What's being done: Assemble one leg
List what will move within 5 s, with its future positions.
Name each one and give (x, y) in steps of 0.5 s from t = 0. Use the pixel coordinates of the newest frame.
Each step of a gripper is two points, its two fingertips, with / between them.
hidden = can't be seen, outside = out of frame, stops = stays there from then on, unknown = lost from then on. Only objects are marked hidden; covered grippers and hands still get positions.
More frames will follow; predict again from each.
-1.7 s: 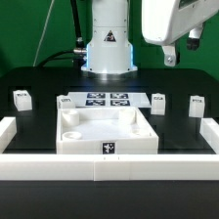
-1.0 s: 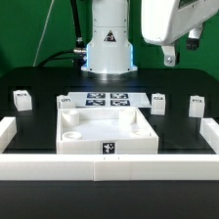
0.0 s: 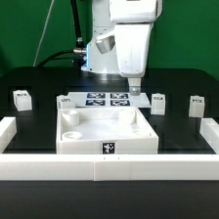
white square tabletop: (104, 132) (104, 132) (104, 132) (104, 132) (102, 132) (99, 133) (109, 133) (134, 136) (159, 139) (161, 140) (162, 141)
gripper: (136, 92)/(138, 81) (132, 98)/(130, 88) (114, 114)/(111, 105) (107, 123)/(106, 112) (107, 119)/(106, 115) (107, 118)/(106, 117) (113, 118)/(113, 117) (145, 119)/(145, 118) (161, 123)/(160, 122) (163, 123)/(162, 122) (163, 126)/(160, 120)

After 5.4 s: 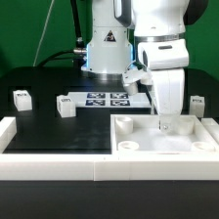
gripper: (165, 129)/(159, 117) (166, 122)/(161, 111) (168, 104)/(167, 96) (163, 103)/(176, 95) (164, 101)/(190, 95) (174, 99)/(208, 95) (181, 98)/(214, 96) (181, 96)/(214, 94) (179, 94)/(211, 93) (180, 100)/(211, 101) (181, 104)/(212, 105)

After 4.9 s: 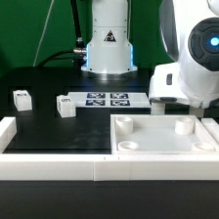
white table leg with tags: (197, 106) (197, 106) (196, 106) (196, 92) (200, 86) (185, 77) (187, 80) (190, 83) (192, 86) (195, 92) (201, 102)
gripper: (181, 104)/(211, 105) (187, 104)/(206, 105) (190, 104)/(203, 105) (189, 90)/(203, 90) (194, 84)/(209, 83) (177, 74)/(192, 72) (162, 64)/(178, 62) (168, 75)/(184, 73) (180, 79)/(198, 76) (181, 82)/(199, 80) (189, 93)/(208, 90)

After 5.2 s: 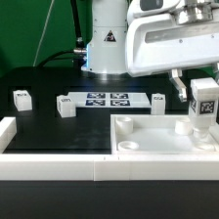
white square tabletop: (163, 141) (163, 141) (166, 140) (167, 140) stops
white table leg with tags: (204, 107) (207, 120) (209, 125) stops
gripper: (192, 99)/(211, 97) (195, 111)/(214, 109) (198, 116)/(217, 114) (191, 118)/outside (188, 118)/outside (187, 111)/outside (189, 116)/outside (190, 117)/outside (199, 115)/outside (201, 114)/outside (210, 112)/outside

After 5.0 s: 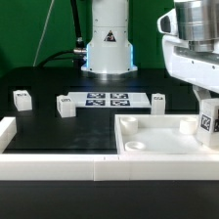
gripper: (210, 112)/outside (207, 110)/outside (194, 112)/outside (194, 116)/outside (201, 117)/outside (203, 117)/outside (203, 116)/outside (206, 114)/(217, 121) (210, 114)/(216, 122) (201, 110)/outside (193, 111)/outside

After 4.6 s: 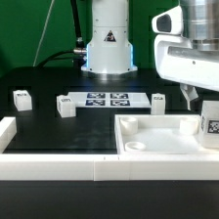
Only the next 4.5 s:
gripper: (199, 110)/outside (192, 112)/outside (192, 117)/outside (205, 116)/outside (201, 115)/outside (201, 114)/(216, 120) (205, 112)/(210, 120) (204, 107)/(216, 124) (197, 107)/outside (192, 110)/outside

